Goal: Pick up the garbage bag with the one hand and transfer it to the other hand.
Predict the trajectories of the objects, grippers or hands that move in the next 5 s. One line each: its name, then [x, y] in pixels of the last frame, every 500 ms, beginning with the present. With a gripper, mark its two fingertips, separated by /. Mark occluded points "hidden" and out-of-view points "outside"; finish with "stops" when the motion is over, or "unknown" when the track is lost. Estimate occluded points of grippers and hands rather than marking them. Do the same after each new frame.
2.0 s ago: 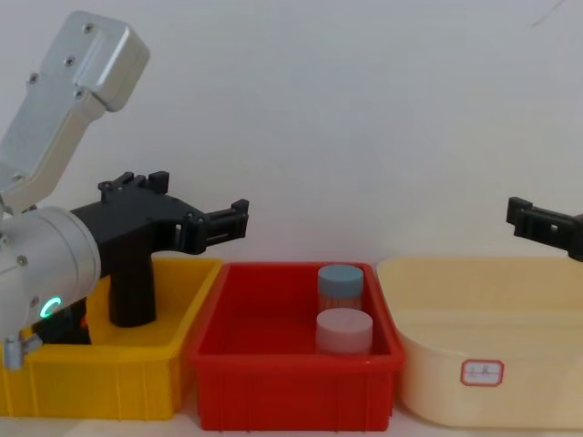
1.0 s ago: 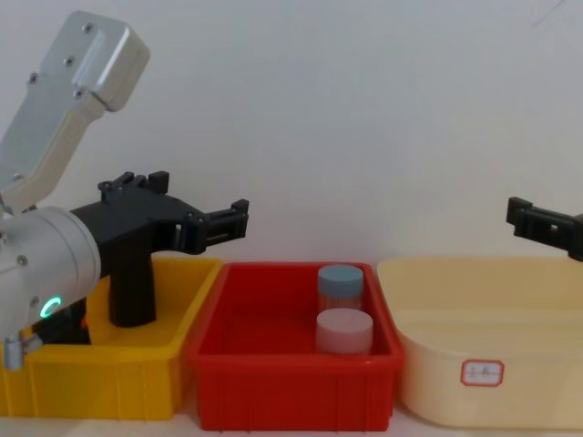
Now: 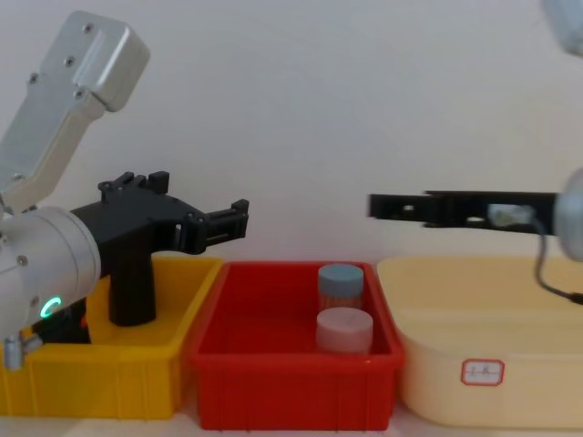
toothpick jar with pink lid: [343, 351] [343, 351] [343, 351] [343, 351] [343, 351] [343, 351] [343, 350] [339, 350] [335, 350] [389, 297] [458, 231]
right gripper: [373, 206]/[432, 203] [302, 221]/[347, 217] [287, 254]/[330, 246] [301, 290]/[342, 277] [311, 311]/[351, 295] [311, 322]/[351, 305] [308, 327]/[345, 310] [310, 328]/[341, 313] [313, 329]/[336, 316] [370, 273]/[393, 265] [440, 204]/[465, 199]

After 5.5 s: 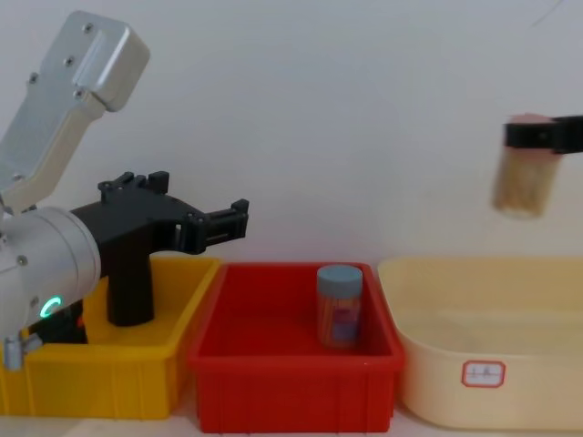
toothpick jar with pink lid: [527, 166] [497, 223] [467, 281] [443, 327] [446, 327] [452, 328] stops
left gripper: [240, 218]/[159, 186] [240, 212]/[158, 180] [239, 205]/[157, 174] [220, 193]/[138, 164] [129, 156]/[52, 140] [44, 155]/[0, 152] [11, 206]/[0, 203] [18, 239]/[0, 236] [32, 252]/[0, 246] [46, 265]/[0, 257] [83, 255]/[9, 244]
right gripper: [510, 135]/[537, 134] [507, 170]/[543, 166] [504, 204]/[549, 198] [501, 233]/[553, 224] [499, 236]/[551, 227] stops

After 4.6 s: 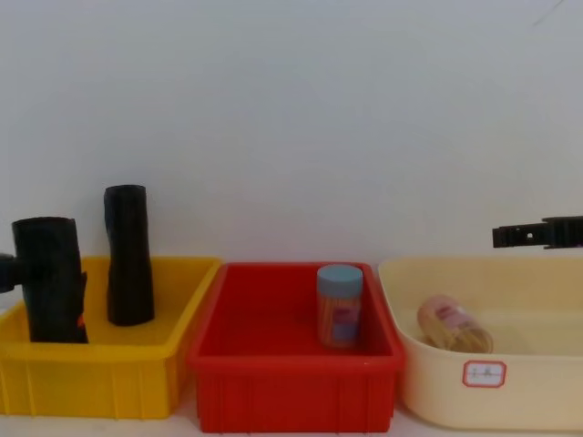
black garbage bag roll: [55, 302] [55, 302] [55, 302] [58, 302] [63, 301] [70, 301] [76, 301] [77, 301] [77, 300] [80, 296] [76, 229]
left gripper: [49, 268]/[0, 259] [91, 252]/[11, 240] [80, 263]/[4, 252] [102, 265]/[22, 254] [117, 268]/[36, 256] [126, 271]/[51, 258] [117, 272]/[68, 262] [116, 273]/[70, 263] [116, 272]/[70, 262] [118, 264]/[72, 256] [112, 191]/[66, 187]

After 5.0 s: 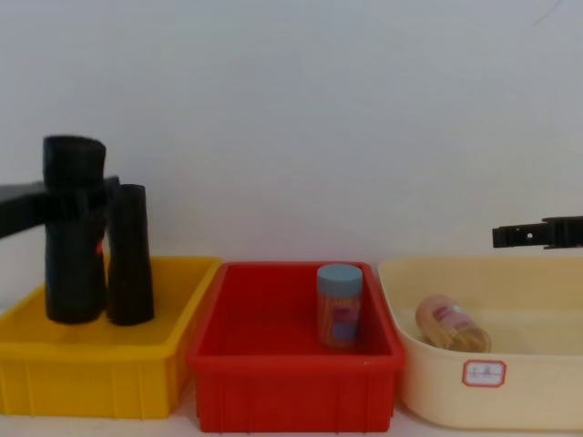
black garbage bag roll: [76, 229] [95, 208] [163, 206] [247, 194] [327, 172] [392, 158] [396, 171] [391, 179] [398, 180] [403, 178] [404, 171]
left gripper: [112, 191]/[66, 187] [130, 163]/[84, 163] [192, 157]/[152, 159] [278, 145]/[242, 149] [364, 123]/[333, 129] [435, 109]/[408, 115] [439, 126]/[412, 131] [435, 135]/[408, 139] [443, 135]/[415, 139] [448, 134]/[421, 138] [451, 126]/[424, 131]
right gripper: [498, 238]/[549, 229] [493, 228]/[545, 220] [469, 191]/[526, 185] [440, 172]/[500, 167] [425, 214]/[483, 205] [419, 248]/[476, 236] [445, 252]/[503, 242] [442, 247]/[498, 237] [408, 213]/[461, 206] [384, 195]/[432, 189] [365, 195]/[411, 190]

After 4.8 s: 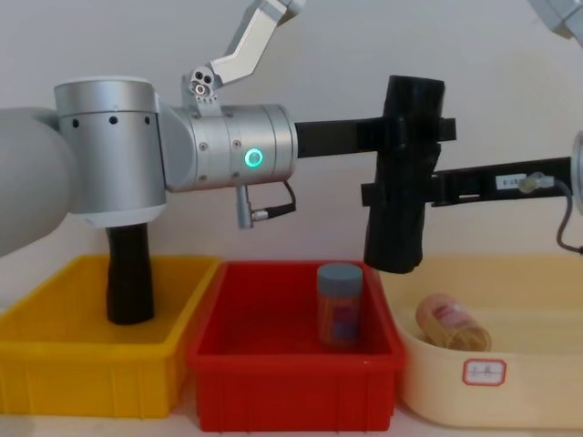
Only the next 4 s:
black garbage bag roll: [404, 174] [404, 166] [404, 157] [401, 154] [400, 154] [404, 154] [454, 147] [528, 144] [529, 243]
left gripper: [451, 129]/[424, 134] [451, 120]/[424, 126] [451, 111]/[424, 117] [450, 109]/[424, 115] [454, 107]/[420, 115] [465, 105]/[404, 118] stops
right gripper: [367, 195]/[415, 189] [361, 196]/[405, 190] [355, 196]/[395, 190] [357, 197]/[382, 192] [357, 197]/[379, 193] [360, 197]/[382, 192] [412, 188]/[435, 185] [486, 180]/[512, 178] [547, 179]/[562, 176]

